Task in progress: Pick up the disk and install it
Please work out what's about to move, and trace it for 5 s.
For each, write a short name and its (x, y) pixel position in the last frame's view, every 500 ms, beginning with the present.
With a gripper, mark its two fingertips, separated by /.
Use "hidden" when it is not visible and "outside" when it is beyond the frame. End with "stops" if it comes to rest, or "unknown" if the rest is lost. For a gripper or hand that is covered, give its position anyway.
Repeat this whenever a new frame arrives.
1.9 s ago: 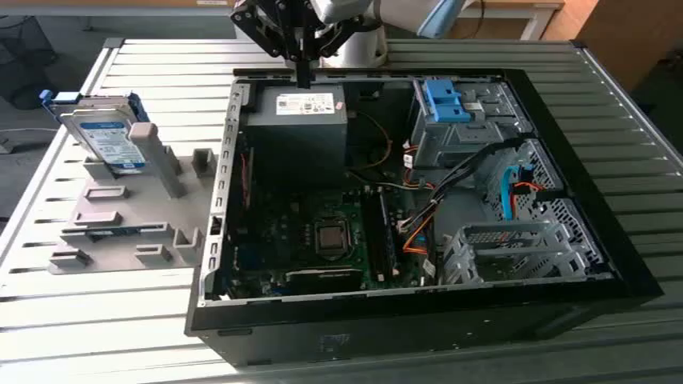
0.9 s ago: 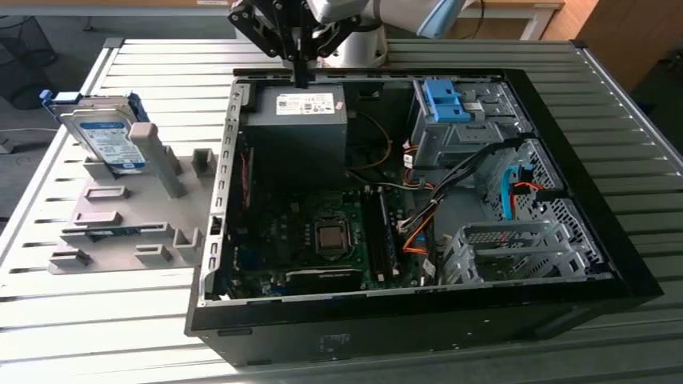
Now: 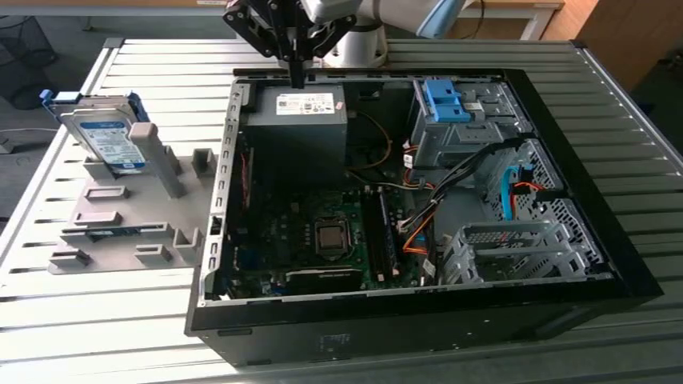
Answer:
black robot gripper: (295, 87)/(301, 87) (293, 87)/(299, 87) (292, 87)/(298, 87) (290, 87)/(297, 87) (288, 87)/(295, 87) (287, 87)/(293, 87) (285, 87)/(292, 87) (283, 88)/(290, 88) (281, 88)/(288, 88) stops

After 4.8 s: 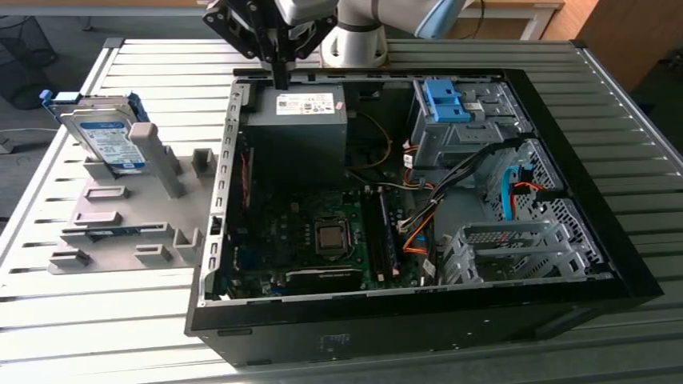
black robot gripper: (279, 89)/(285, 89) (276, 89)/(282, 89) (274, 89)/(281, 89) (273, 90)/(279, 90) (271, 90)/(277, 90) (270, 90)/(276, 90) (269, 90)/(275, 90) stops

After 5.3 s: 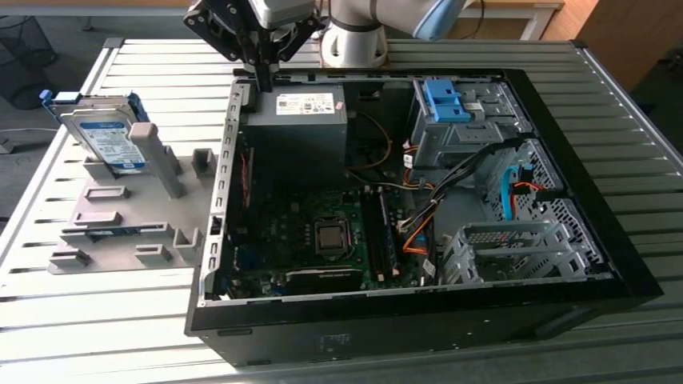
black robot gripper: (263, 91)/(269, 91) (261, 91)/(268, 91) (260, 91)/(266, 91) (259, 92)/(265, 92) (257, 92)/(264, 92) (255, 92)/(262, 92) (253, 92)/(260, 92) (252, 92)/(258, 92) stops

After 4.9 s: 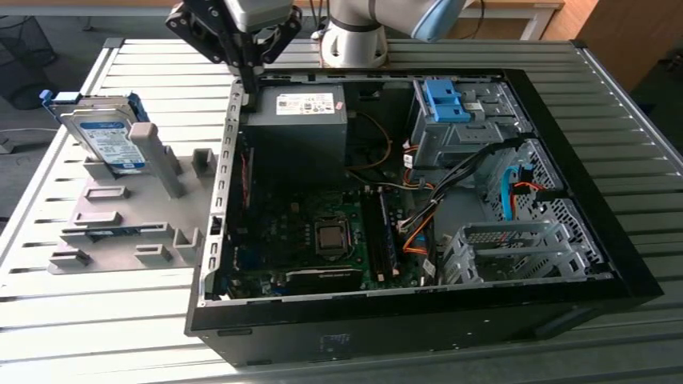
black robot gripper: (248, 93)/(254, 93) (245, 94)/(252, 94) (243, 94)/(249, 94) (240, 94)/(246, 94) (237, 94)/(243, 94) (234, 95)/(240, 95) (230, 95)/(236, 95) (226, 96)/(233, 96) (222, 96)/(229, 96) (217, 96)/(224, 96) (213, 97)/(220, 97)

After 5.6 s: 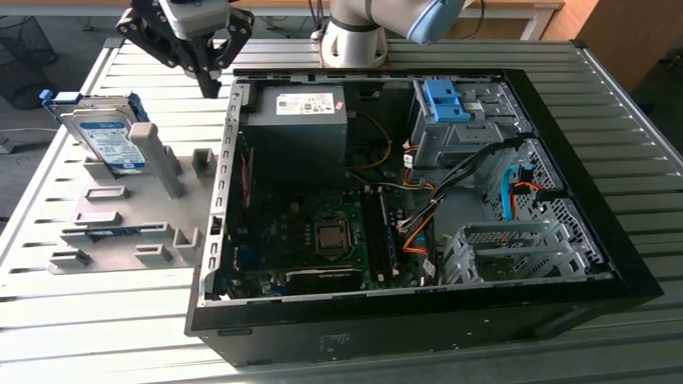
black robot gripper: (207, 97)/(215, 97) (203, 97)/(210, 97) (199, 97)/(207, 97) (196, 98)/(203, 98) (192, 98)/(200, 98) (189, 98)/(197, 98) (186, 99)/(193, 99) stops

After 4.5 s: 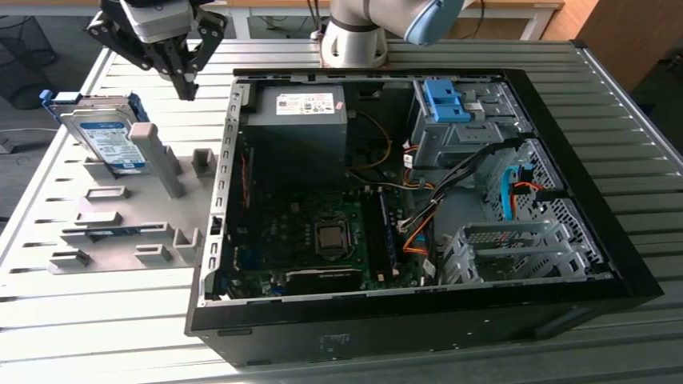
black robot gripper: (184, 99)/(191, 99) (184, 97)/(191, 97) (182, 95)/(190, 95) (181, 94)/(188, 95) (180, 94)/(187, 95) (179, 94)/(186, 94) (179, 94)/(186, 94) (178, 94)/(186, 94) (176, 92)/(183, 92) stops

